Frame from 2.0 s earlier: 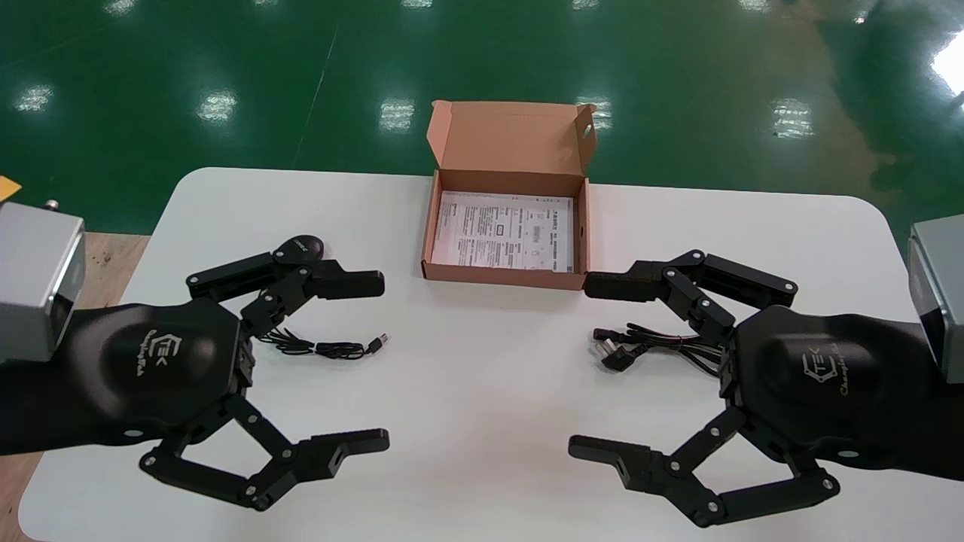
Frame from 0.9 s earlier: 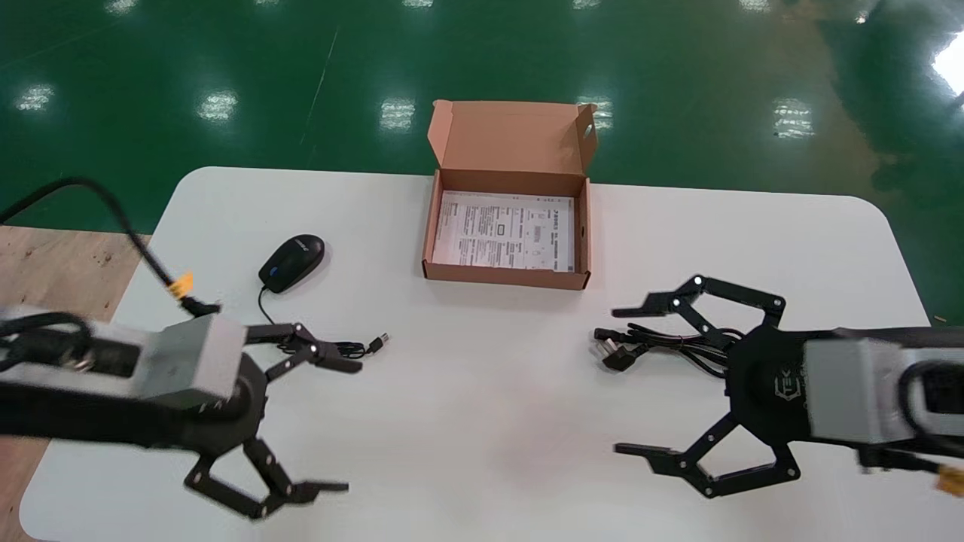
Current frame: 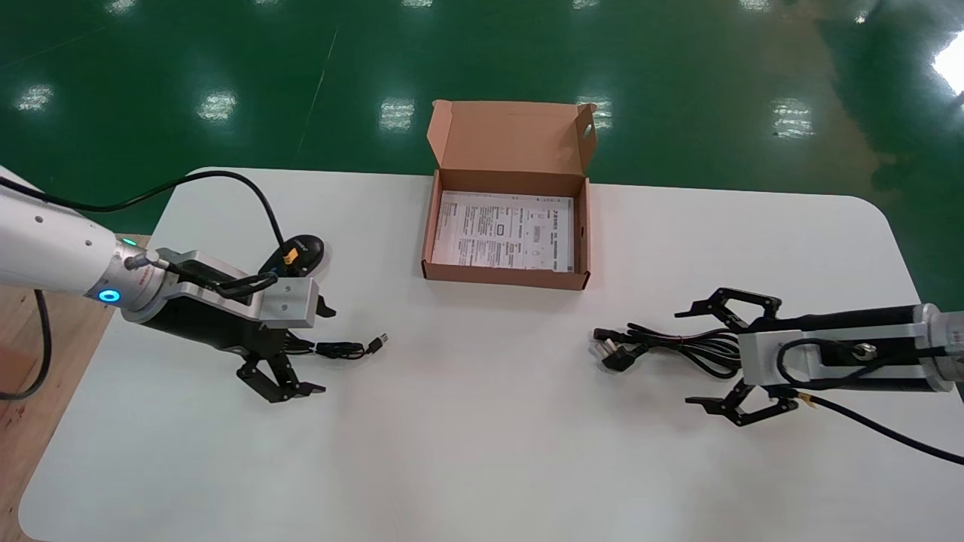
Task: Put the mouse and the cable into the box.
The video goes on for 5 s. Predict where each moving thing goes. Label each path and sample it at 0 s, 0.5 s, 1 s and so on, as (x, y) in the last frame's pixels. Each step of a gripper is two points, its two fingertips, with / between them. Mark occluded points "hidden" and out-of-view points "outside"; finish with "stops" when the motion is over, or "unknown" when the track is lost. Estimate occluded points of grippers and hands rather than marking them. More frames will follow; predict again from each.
black wired mouse: (292, 263) (292, 263) (292, 263) (292, 263) (292, 263) (275, 242) (245, 206) (309, 95) hidden (315, 57) (405, 72)
bundled black power cable: (670, 348) (670, 348) (670, 346) (669, 341) (668, 335) (645, 283) (608, 200) (550, 195) (513, 205) (522, 203) (531, 205)
robot's left gripper: (318, 385)/(331, 325) (305, 377)/(315, 320) (299, 375)/(308, 319) (302, 372)/(310, 322) (308, 363)/(313, 332) (309, 333)/(310, 323) (265, 171)/(265, 166) outside outside outside outside
robot's right gripper: (696, 382)/(688, 317) (693, 360)/(686, 301) (694, 344)/(690, 287) (691, 342)/(688, 290) (686, 333)/(684, 300) (683, 310)/(682, 299) (637, 203)/(637, 196) (540, 185)/(540, 177) (532, 195)/(532, 189) (535, 189)/(535, 181) (579, 147)/(583, 127)

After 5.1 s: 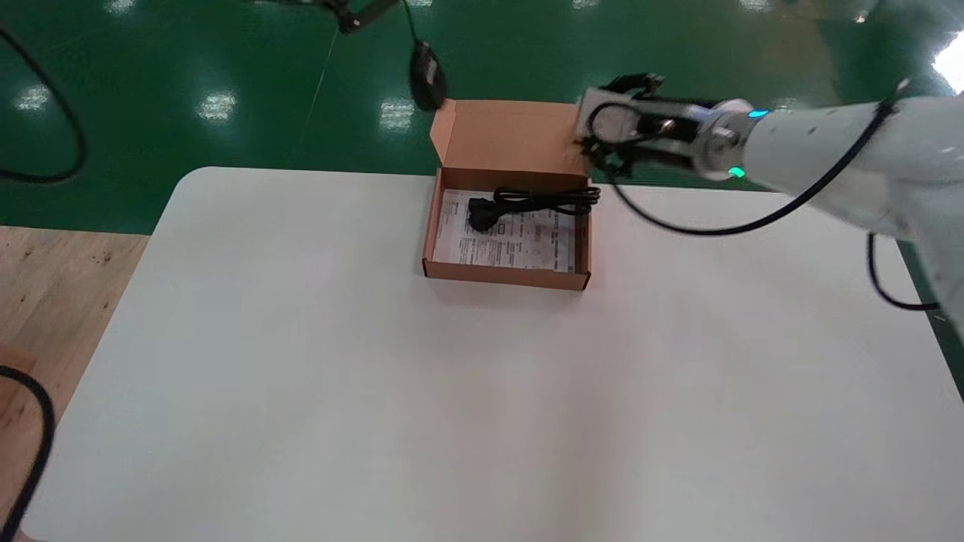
black wired mouse: (428, 75) (506, 195) (523, 232) (536, 242) stops
robot's left gripper: outside (525, 121)/(524, 115) (500, 175)/(498, 172) (490, 186)/(486, 182) (494, 189)/(479, 174) (485, 195)/(455, 163) (454, 220)/(421, 168) (411, 305)/(390, 220) (367, 454)/(368, 322) (367, 452)/(368, 320) (370, 441)/(369, 313)
robot's right gripper: (608, 127)/(615, 102) (770, 80)/(800, 23) (787, 126)/(820, 57) (783, 145)/(812, 75) (750, 149)/(783, 80) (687, 166)/(723, 100) (640, 204)/(675, 134) (606, 293)/(631, 205) (591, 433)/(599, 306) (592, 429)/(600, 303) (594, 421)/(603, 298)

